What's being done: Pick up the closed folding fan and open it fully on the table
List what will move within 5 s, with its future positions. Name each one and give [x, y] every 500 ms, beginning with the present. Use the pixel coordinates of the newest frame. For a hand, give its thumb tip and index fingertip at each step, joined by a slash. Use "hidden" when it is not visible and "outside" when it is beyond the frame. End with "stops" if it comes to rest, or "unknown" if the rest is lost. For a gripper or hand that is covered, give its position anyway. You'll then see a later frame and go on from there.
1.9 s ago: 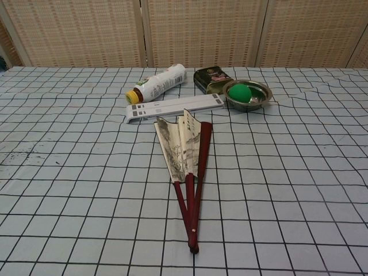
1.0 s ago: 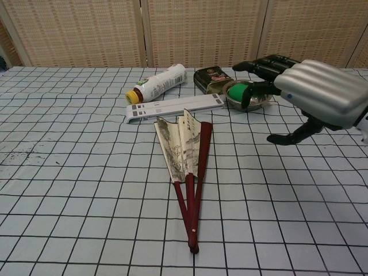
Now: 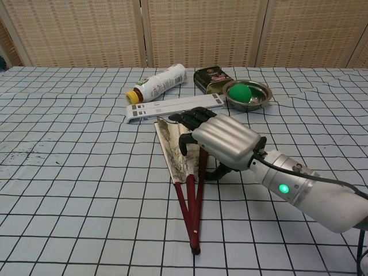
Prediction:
paper folding fan with dark red ribs: [189, 167] [199, 164] [206, 164] [209, 164] [208, 164] [205, 162] [202, 149] [182, 118] [122, 68] [72, 63] [60, 67]
left robot hand: outside outside outside outside outside outside outside outside [43, 119]/[46, 110] [76, 104]/[75, 104] [86, 100]/[82, 104]
right robot hand: [204, 175]/[184, 154] [208, 169]/[194, 151] [218, 171]/[196, 141] [230, 167]/[204, 132] [225, 166]/[210, 146] [219, 155]/[212, 152] [215, 133]/[209, 133] [200, 100]/[191, 100] [162, 57]/[157, 51] [111, 51]/[108, 45] [96, 55]/[95, 49]

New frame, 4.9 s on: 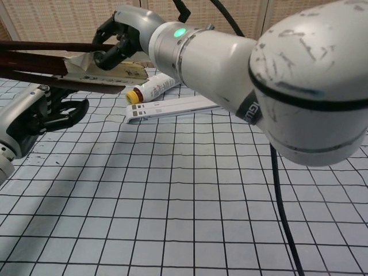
paper folding fan with dark red ribs: [60, 66] [56, 71] [55, 74] [54, 78] [67, 79] [86, 71] [93, 61] [115, 52] [136, 50] [145, 46] [156, 43]
left robot hand: [87, 100]/[82, 104] [83, 98]/[79, 103] [84, 99]/[84, 109] [87, 96]/[86, 109] [83, 91]/[78, 101] [69, 89]/[66, 98] [57, 85]/[54, 96] [56, 88]/[48, 94] [50, 89]/[39, 90] [41, 87]/[32, 83] [37, 88]/[29, 82]
right robot hand: [97, 55]/[95, 48] [94, 59]/[92, 53] [94, 63]/[92, 56] [94, 68]/[92, 61] [96, 66]/[95, 58] [110, 54]/[109, 44] [136, 41]/[133, 30] [171, 22]/[168, 11] [205, 6]/[201, 1] [227, 0]/[224, 0] [254, 0]/[249, 0]

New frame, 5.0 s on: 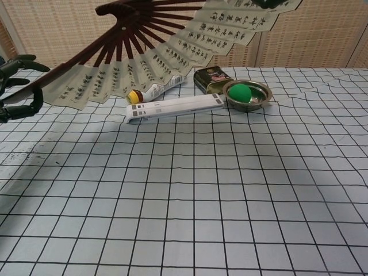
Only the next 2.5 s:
paper folding fan with dark red ribs: [156, 43] [170, 46] [175, 98] [188, 175] [195, 204] [195, 204]
left robot hand: [37, 88]/[29, 82] [35, 90]/[27, 83] [39, 106]/[30, 94] [22, 124]/[17, 92] outside outside
right robot hand: [254, 0]/[249, 0] [280, 0]/[274, 0] [296, 30]/[270, 17] [324, 75]/[286, 42] outside outside

